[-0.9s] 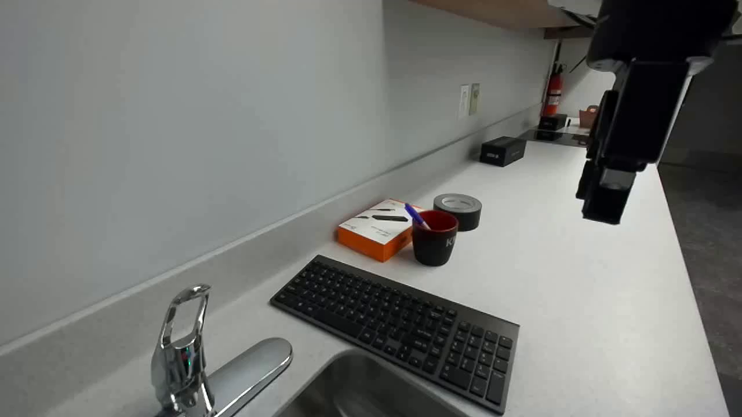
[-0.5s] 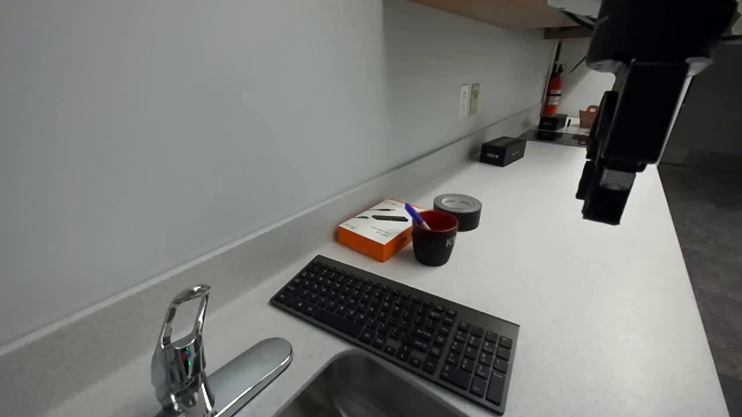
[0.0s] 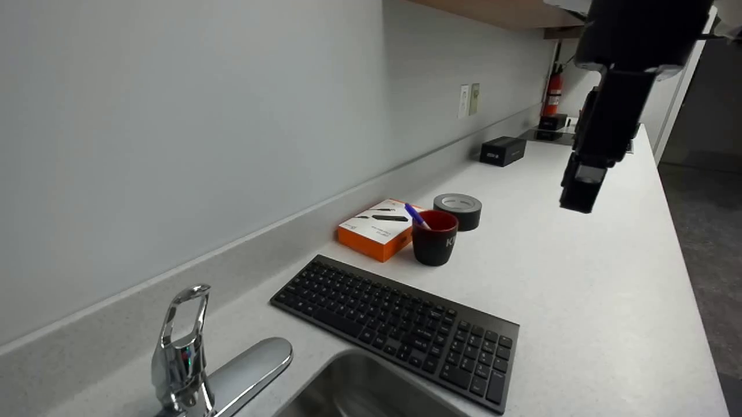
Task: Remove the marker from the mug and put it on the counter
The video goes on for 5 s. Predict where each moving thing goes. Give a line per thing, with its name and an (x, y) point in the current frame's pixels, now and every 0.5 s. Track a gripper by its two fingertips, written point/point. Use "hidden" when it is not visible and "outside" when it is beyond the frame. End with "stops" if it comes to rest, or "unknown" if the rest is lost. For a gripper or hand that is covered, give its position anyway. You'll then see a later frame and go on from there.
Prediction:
gripper: (573, 187)/(574, 207) (517, 158)/(499, 175) (508, 162)/(488, 178) (488, 174)/(466, 188) (450, 182)/(426, 193) (440, 181)/(415, 191) (438, 194)/(414, 209) (427, 205)/(405, 223) (418, 201)/(396, 220) (409, 212)/(398, 222) (410, 206)/(407, 208)

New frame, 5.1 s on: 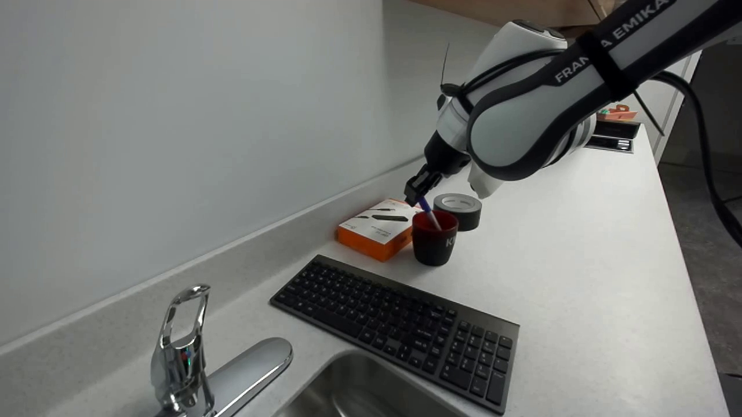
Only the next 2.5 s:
gray marker with blue cap: (435, 220) (447, 198) (474, 202) (501, 232) (527, 262) (541, 278)
gripper: (411, 203)/(409, 204) (413, 154)/(411, 155) (460, 199)/(458, 201) (508, 252)/(506, 254) (510, 243)/(498, 258) (506, 222)/(486, 244)

